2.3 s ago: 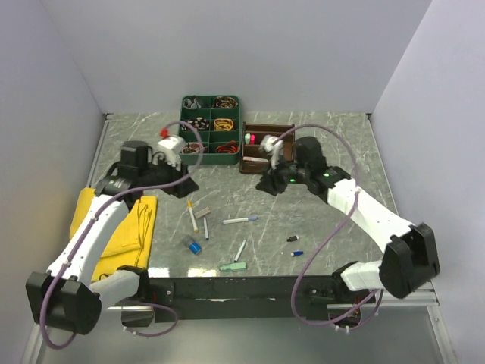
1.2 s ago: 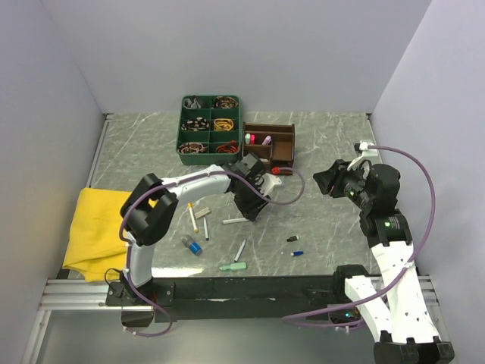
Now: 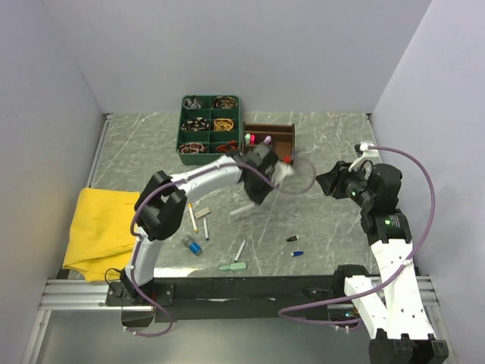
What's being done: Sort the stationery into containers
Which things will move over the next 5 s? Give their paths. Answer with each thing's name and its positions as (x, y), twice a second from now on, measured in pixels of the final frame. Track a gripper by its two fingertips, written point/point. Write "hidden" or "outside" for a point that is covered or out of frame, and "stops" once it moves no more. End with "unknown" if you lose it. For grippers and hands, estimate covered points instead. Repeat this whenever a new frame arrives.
white marker with pale blue cap: (246, 208) (256, 157) (260, 149) (260, 152) (260, 150) (260, 152) (259, 156) (258, 155) (257, 156) (256, 158) hidden
robot's left gripper: (260, 203)/(260, 203) (258, 131)/(258, 131) (265, 133)/(265, 133) (266, 135)/(266, 135) (266, 133)/(266, 133) (243, 122)/(246, 123) (202, 114)/(208, 115) (200, 118)/(206, 119) (198, 119)/(204, 120) (197, 123)/(203, 124) (195, 122)/(201, 123)
robot's right gripper: (318, 176)/(326, 175) (300, 172)/(305, 172) (284, 142)/(288, 140) (264, 146)/(268, 142) (258, 144)/(260, 142) (255, 146)/(255, 146) (254, 153)/(254, 152) (252, 152)/(252, 150) (252, 153)/(253, 149) (253, 156)/(253, 153) (248, 172)/(248, 172)

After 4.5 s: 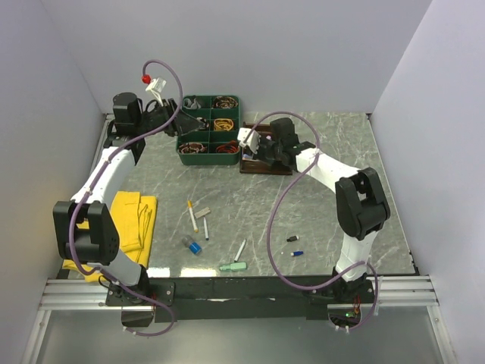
white marker with orange cap: (192, 216) (192, 216) (192, 216) (192, 216) (192, 216) (192, 216) (192, 216) (191, 217) (205, 189) (229, 152) (243, 149)
robot's left gripper: (197, 123)/(203, 124) (195, 122)/(201, 123) (192, 123)/(198, 124) (191, 124)/(197, 124) (185, 145)/(194, 143) (181, 208)/(192, 203) (188, 204)/(197, 201) (189, 208)/(193, 208) (198, 184)/(198, 183) (233, 130)/(233, 130) (244, 137)/(244, 137)
robot's right gripper: (253, 156)/(253, 154) (247, 172)/(247, 172) (243, 162)/(243, 162) (247, 148)/(247, 148) (246, 160)/(247, 157) (241, 164)/(247, 156) (244, 164)/(250, 156) (254, 162)/(260, 155) (261, 159)/(267, 151) (256, 163)/(261, 156) (246, 148)/(251, 141)

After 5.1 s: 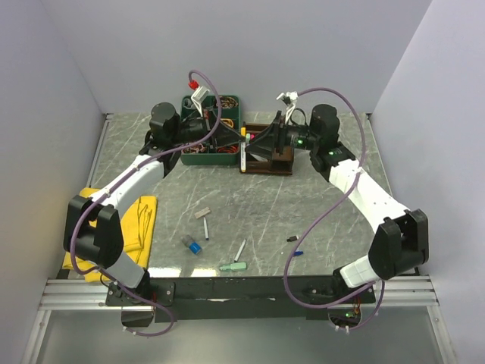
white marker with orange cap: (243, 149) (243, 149) (253, 152) (259, 152) (256, 148) (253, 150) hidden hidden hidden hidden (252, 154)
robot's left gripper: (244, 138)/(244, 138) (244, 137)/(244, 137) (213, 117)/(219, 119) (197, 114)/(204, 116) (196, 114)/(203, 115) (196, 115)/(203, 115) (197, 120)/(204, 120) (197, 119)/(204, 119) (197, 118)/(204, 118) (197, 119)/(204, 119) (190, 135)/(200, 135)
robot's right gripper: (244, 148)/(248, 141) (236, 147)/(237, 145) (246, 147)/(247, 145) (257, 150)/(258, 148) (251, 149)/(251, 148) (249, 155)/(249, 154) (248, 153)/(249, 151) (251, 154)/(252, 152) (254, 157)/(256, 153) (253, 150)/(256, 145) (254, 154)/(258, 149)

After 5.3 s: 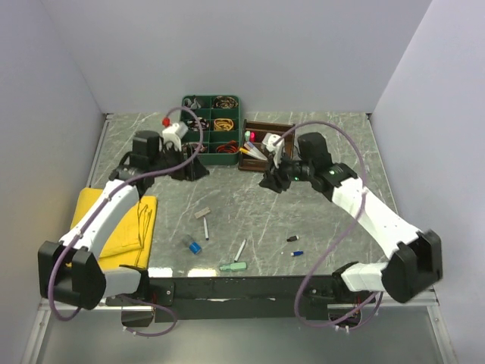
thin white pen: (205, 228) (205, 228) (205, 228) (205, 228) (206, 228) (214, 229) (221, 230) (223, 221) (215, 203) (208, 195) (208, 194)
robot's left gripper: (195, 169)/(208, 171) (195, 206)/(203, 205) (197, 222)/(204, 222) (199, 231)/(207, 230) (206, 231)/(211, 232) (210, 236)/(213, 236) (218, 236)/(218, 236) (221, 228)/(221, 228) (211, 210)/(211, 210) (207, 204)/(207, 204) (206, 202)/(207, 202)
robot's right gripper: (260, 183)/(263, 176) (269, 208)/(275, 201) (271, 201)/(278, 194) (272, 201)/(279, 193) (279, 199)/(286, 191) (290, 211)/(298, 200) (306, 243)/(306, 229) (300, 254)/(300, 254) (293, 259)/(293, 259) (291, 254)/(291, 254) (294, 242)/(294, 242)

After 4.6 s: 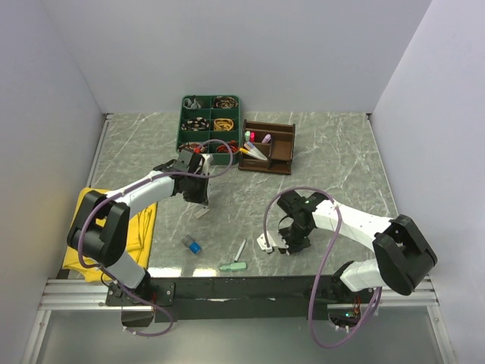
thin white pen: (208, 194) (208, 194) (208, 193) (208, 193) (208, 193) (208, 193) (208, 193) (212, 190) (219, 185) stops
small black pen cap: hidden (293, 238) (293, 238) (293, 238) hidden hidden hidden hidden (290, 226) hidden hidden
robot's left gripper: (207, 203)/(207, 203) (206, 202)/(207, 202) (208, 201)/(208, 201) (208, 201)/(208, 201) (208, 201)/(209, 201) (209, 201)/(209, 201) (209, 201)/(209, 201) (211, 195)/(211, 195) (219, 191)/(220, 191) stops
robot's right gripper: (291, 252)/(291, 252) (296, 240)/(296, 240) (300, 240)/(298, 232) (299, 244)/(297, 235) (296, 243)/(295, 235) (298, 246)/(297, 238) (298, 244)/(297, 238) (303, 238)/(303, 238) (296, 226)/(296, 226) (289, 224)/(289, 221) (291, 227)/(291, 220)

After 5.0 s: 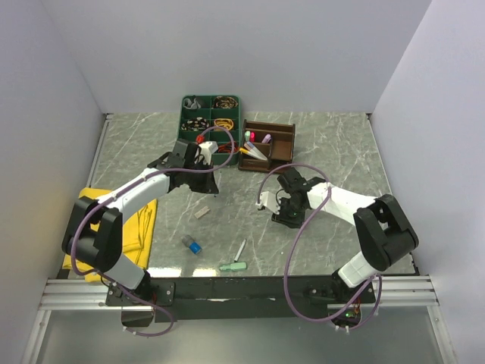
thin white pen: (217, 184) (219, 184) (219, 184) (219, 184) (220, 183) (228, 181) (236, 175) (236, 168) (236, 166) stops
small blue pen cap: hidden hidden hidden hidden hidden hidden (269, 135) (251, 135) (243, 137) (240, 138) (239, 138)
robot's left gripper: (217, 191)/(217, 191) (218, 191)/(219, 191) (218, 191)/(218, 191) (218, 191)/(218, 191) (219, 191)/(219, 191) (227, 190)/(227, 190) (234, 183)/(234, 183) (235, 177)/(235, 177) (236, 175)/(236, 175) stops
robot's right gripper: (291, 227)/(292, 220) (291, 227)/(292, 220) (294, 228)/(295, 221) (295, 228)/(297, 222) (301, 232)/(302, 230) (282, 190)/(283, 189) (267, 135)/(267, 136) (250, 133)/(250, 133) (241, 138)/(241, 138) stops

